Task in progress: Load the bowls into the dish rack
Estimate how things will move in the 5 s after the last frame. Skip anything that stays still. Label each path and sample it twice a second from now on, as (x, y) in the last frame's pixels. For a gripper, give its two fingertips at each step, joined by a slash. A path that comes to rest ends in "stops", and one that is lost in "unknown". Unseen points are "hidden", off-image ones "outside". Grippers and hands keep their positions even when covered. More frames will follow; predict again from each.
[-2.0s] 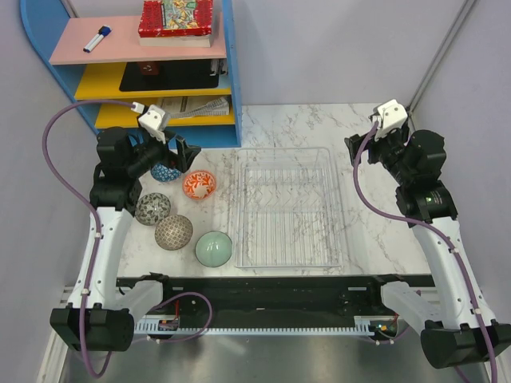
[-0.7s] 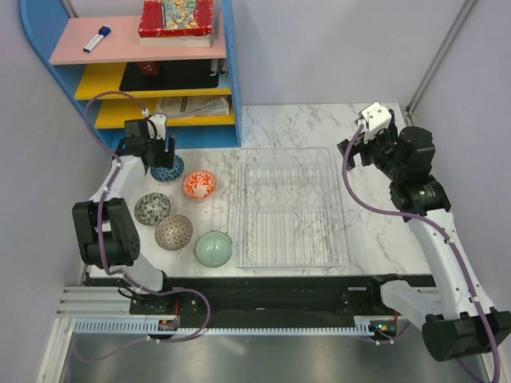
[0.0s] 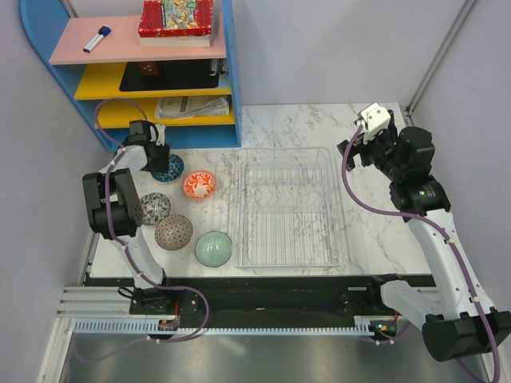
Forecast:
blue patterned bowl with red and white outside: (167, 168) (173, 164) (171, 156) (210, 154) (248, 167) (260, 170) (269, 169) (272, 168) (273, 169) stops
robot's left gripper: (152, 169)/(167, 170) (160, 164)/(160, 164) (158, 157)/(158, 157) (181, 139)/(181, 139) (245, 156)/(245, 156) (258, 159)/(258, 159) (264, 156)/(264, 156) (267, 157)/(267, 157) (269, 158)/(269, 158) (270, 157)/(270, 157) (266, 149)/(277, 166)
robot's right gripper: (338, 145)/(366, 126) (338, 146)/(365, 126) (330, 144)/(356, 126) (309, 137)/(328, 125) (292, 155)/(300, 152) (288, 169)/(290, 169) (286, 172)/(288, 173) stops

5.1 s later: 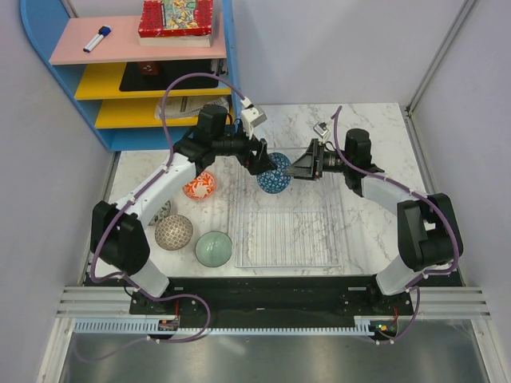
blue patterned bowl with red and white outside: (274, 173) (301, 158) (328, 151) hidden hidden hidden hidden (299, 191) stops
robot's left gripper: (265, 149)/(277, 166) (215, 139)/(232, 148) (192, 162)/(210, 170) (185, 166)/(203, 172) (185, 164)/(203, 171) (186, 165)/(204, 171) (186, 165)/(204, 171) (186, 165)/(204, 171) (186, 165)/(204, 171) (186, 167)/(204, 173) (184, 169)/(202, 174)
robot's right gripper: (284, 172)/(287, 175) (302, 156)/(316, 156) (320, 154)/(340, 152) (311, 159)/(332, 151) (301, 170)/(321, 160) (300, 182)/(320, 171) (298, 188)/(318, 179) (294, 191)/(314, 183) (290, 197)/(310, 187) (290, 196)/(313, 182) (287, 187)/(311, 171)

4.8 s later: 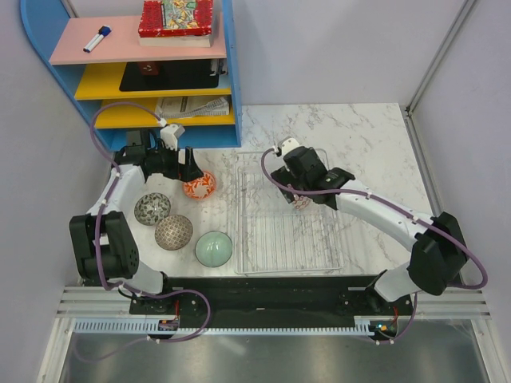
orange and white floral bowl: (200, 185) (200, 185) (200, 185) (200, 185) (202, 183) (211, 163) (235, 167) (246, 169) (250, 168) stops
robot's left gripper: (184, 168)/(203, 174) (176, 173)/(197, 176) (176, 177)/(192, 179) (184, 182)/(193, 183) (194, 183)/(194, 183) (203, 149)/(203, 149) (236, 160)/(236, 160) (243, 160)/(243, 160) (248, 158)/(248, 158) stops
robot's right gripper: (289, 189)/(313, 173) (285, 180)/(309, 164) (287, 175)/(312, 159) (292, 176)/(317, 160) (291, 171)/(315, 157) (276, 160)/(294, 153) (269, 155)/(279, 156) (268, 160)/(274, 165) (267, 161)/(273, 166) (264, 162)/(269, 168) (262, 166)/(265, 171)

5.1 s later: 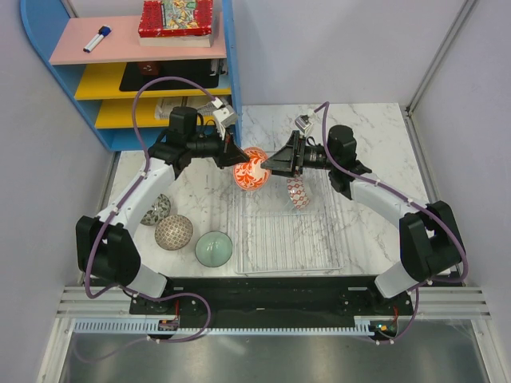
blue patterned bowl with red and white outside: (299, 191) (299, 191) (299, 191) (299, 191) (299, 191) hidden (299, 191) (299, 191) (299, 190) (297, 187) (295, 182)
orange and white floral bowl: (252, 168) (252, 168) (255, 173) (265, 165) (272, 163) hidden hidden hidden hidden hidden hidden
clear wire dish rack: (288, 211) (288, 211) (288, 211) (288, 211) (288, 211) (288, 211) (288, 211) (288, 211) (288, 209) (285, 206) (280, 199)
robot's left gripper: (250, 158)/(250, 158) (250, 158)/(250, 158) (245, 148)/(255, 163) (208, 140)/(225, 151) (161, 166)/(181, 168) (146, 174)/(166, 173) stops
robot's right gripper: (262, 166)/(265, 171) (262, 166)/(265, 171) (261, 171)/(267, 176) (268, 158)/(283, 160) (258, 165)/(279, 157) (252, 179)/(272, 166) (251, 188)/(270, 176) (244, 197)/(263, 185) (244, 195)/(264, 183) (245, 193)/(265, 183) (247, 188)/(267, 180)

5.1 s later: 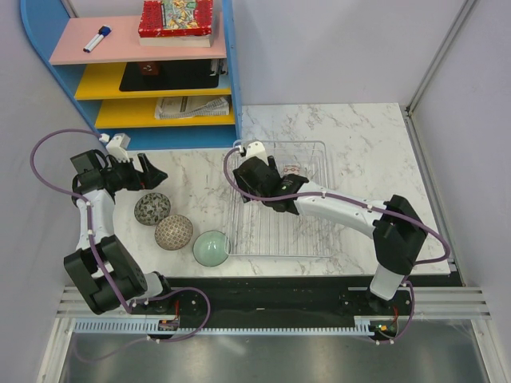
robot's left gripper: (147, 175)/(166, 175) (148, 176)/(167, 176) (148, 176)/(167, 176) (148, 176)/(167, 176) (148, 176)/(167, 176) (148, 176)/(167, 176) (148, 176)/(167, 176) (149, 178)/(168, 178) (147, 185)/(166, 185) (145, 189)/(165, 190) (146, 189)/(166, 190)
robot's right gripper: (247, 188)/(267, 180) (248, 186)/(269, 177) (255, 178)/(275, 168) (250, 178)/(270, 168) (246, 178)/(265, 168) (244, 183)/(263, 175) (240, 186)/(264, 176) (238, 170)/(263, 156) (294, 141)/(321, 128) (319, 153)/(344, 144) (309, 142)/(332, 132)

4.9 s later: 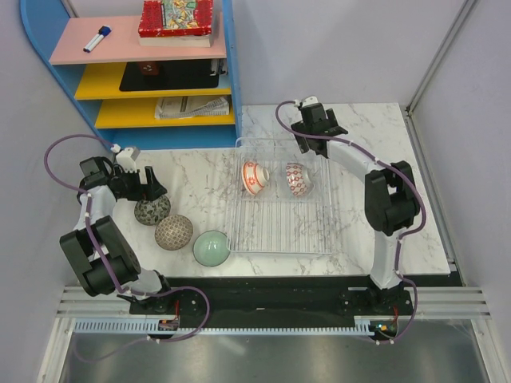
blue patterned bowl with red and white outside: (299, 179) (299, 169) stops
black and white leaf-patterned bowl: (152, 209) (152, 209) (152, 209) (152, 209) (156, 204) (169, 191) (192, 172) (224, 161) (248, 164) (248, 160) (248, 159)
clear wire dish rack: (282, 196) (285, 188) stops
robot's left gripper: (145, 189)/(165, 190) (146, 190)/(166, 190) (144, 191)/(164, 192) (134, 196)/(156, 197) (144, 203)/(149, 203) (145, 195)/(145, 195) (148, 153)/(148, 153) (229, 151)/(229, 151) (252, 153)/(252, 153) (249, 147)/(249, 147) (249, 146)/(249, 146)
robot's right gripper: (310, 143)/(333, 134) (306, 134)/(330, 126) (308, 132)/(331, 124) (308, 115)/(336, 106) (307, 125)/(335, 116) (299, 131)/(325, 123) (278, 138)/(299, 132) (256, 151)/(266, 152) (254, 164)/(262, 167) (255, 162)/(258, 166) (256, 161)/(258, 165)

